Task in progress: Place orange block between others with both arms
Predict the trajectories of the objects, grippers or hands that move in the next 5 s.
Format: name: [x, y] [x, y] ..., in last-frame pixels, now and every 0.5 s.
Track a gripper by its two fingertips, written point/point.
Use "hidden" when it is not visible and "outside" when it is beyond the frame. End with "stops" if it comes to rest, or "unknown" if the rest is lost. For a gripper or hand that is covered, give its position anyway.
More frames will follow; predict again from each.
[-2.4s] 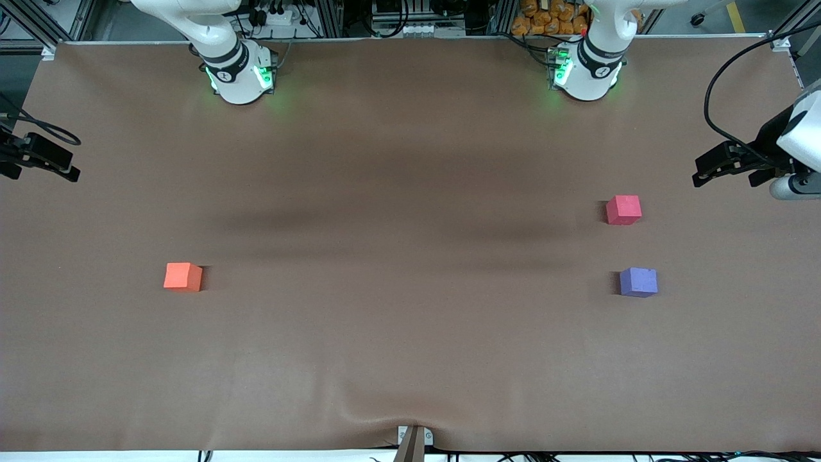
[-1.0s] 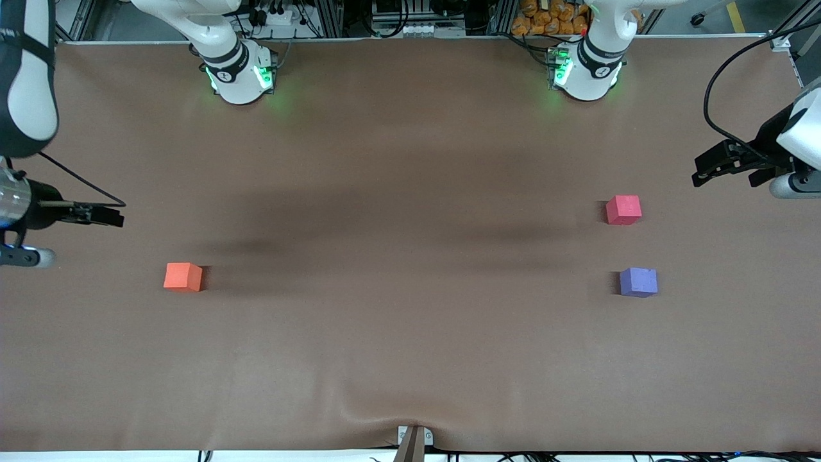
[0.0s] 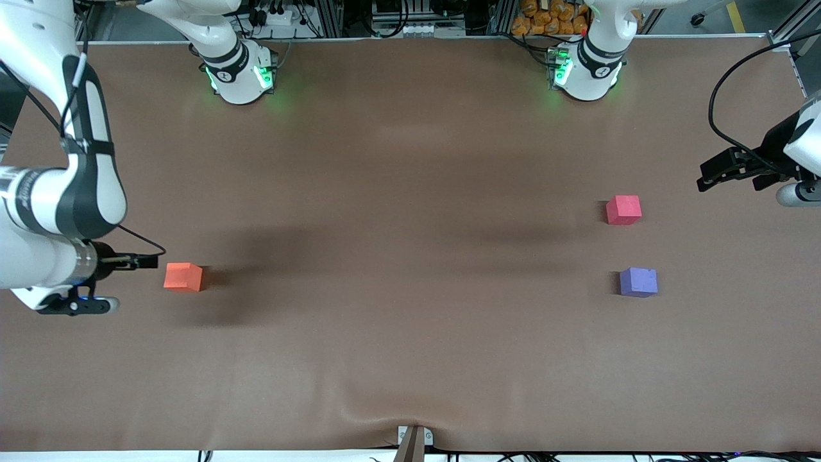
orange block: [183, 277] [183, 277] [183, 277] [183, 277] [182, 280] [200, 282] [247, 280] [294, 277] [329, 269] [358, 258] [387, 248]
robot's right gripper: [112, 262]/[153, 262] [138, 276]/[174, 277] [154, 272]/[187, 274] [160, 275]/[192, 277] [170, 276]/[188, 277] [163, 285]/[182, 285] [167, 276]/[189, 273] [270, 274]/[291, 272] [333, 265]/[353, 264] [366, 251]/[384, 250] [383, 240]/[400, 241]

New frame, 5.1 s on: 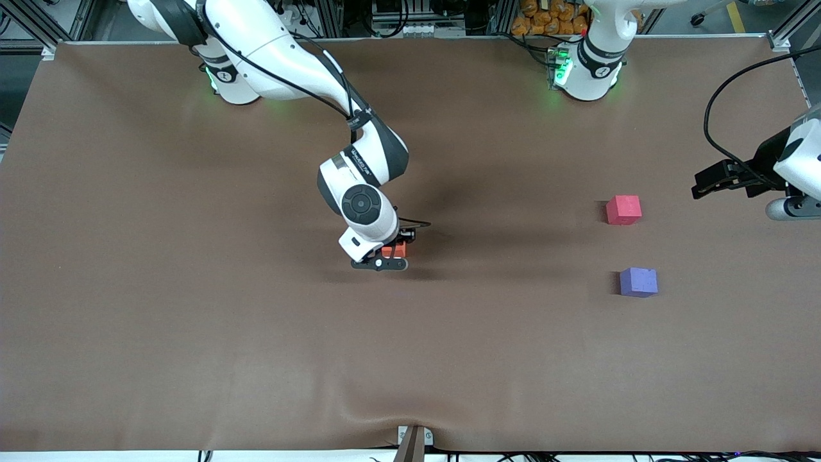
robot's left gripper: [696, 195]/[745, 193] [695, 195]/[745, 193] [688, 196]/[737, 195] [631, 208]/[680, 207] [550, 221]/[597, 219] [487, 242]/[530, 240] [432, 240]/[472, 238] [399, 246]/[436, 244] [380, 239]/[415, 237] [377, 245]/[411, 242] [371, 241]/[404, 240]
robot's right gripper: [383, 240]/[400, 241] [380, 245]/[413, 245] [320, 263]/[358, 267] [209, 290]/[246, 292] [131, 282]/[170, 282] [78, 265]/[122, 260] [45, 228]/[93, 223] [45, 201]/[93, 200] [39, 170]/[89, 170] stops

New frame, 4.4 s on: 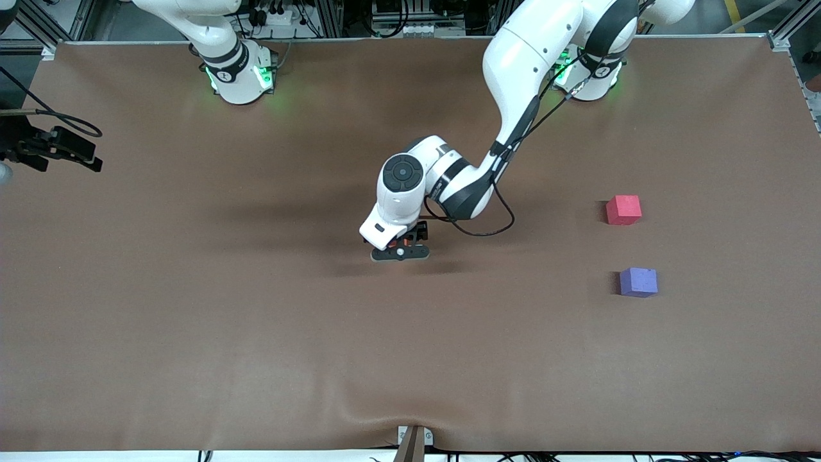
orange block: [394, 243] [394, 243] [394, 243] [405, 245] [443, 253] [500, 263] [546, 258] [589, 254] [615, 249] [637, 245] [642, 244]
robot's left gripper: [377, 243]/[411, 241] [373, 244]/[406, 242] [379, 241]/[399, 241] [394, 246]/[414, 245] [429, 252]/[450, 249] [491, 261]/[514, 257] [547, 257]/[570, 255] [582, 251]/[604, 251] [622, 247]/[643, 249] [630, 243]/[650, 245] [636, 241]/[655, 243]

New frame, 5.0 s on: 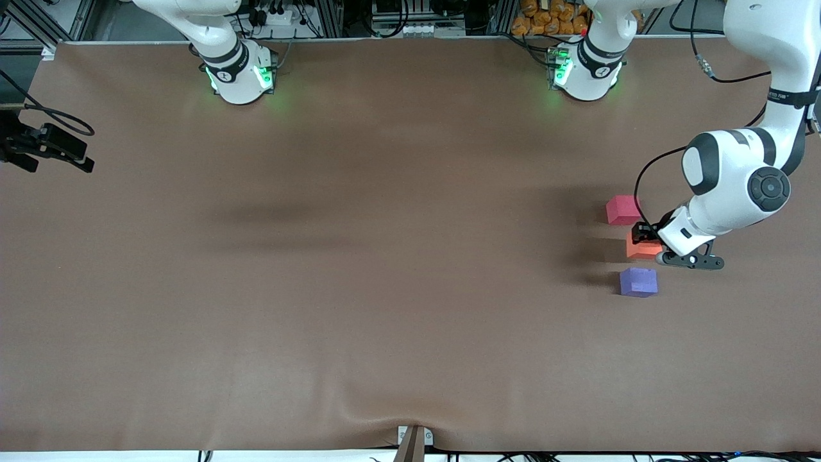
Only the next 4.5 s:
robot's left gripper: [636, 241]/[655, 243] [631, 242]/[650, 243] [624, 245]/[643, 247] [619, 245]/[650, 248] [623, 251]/[658, 256] [648, 260]/[687, 266] [676, 255]/[723, 263] [683, 226]/[736, 233] [713, 172]/[770, 177] [725, 164]/[784, 166]

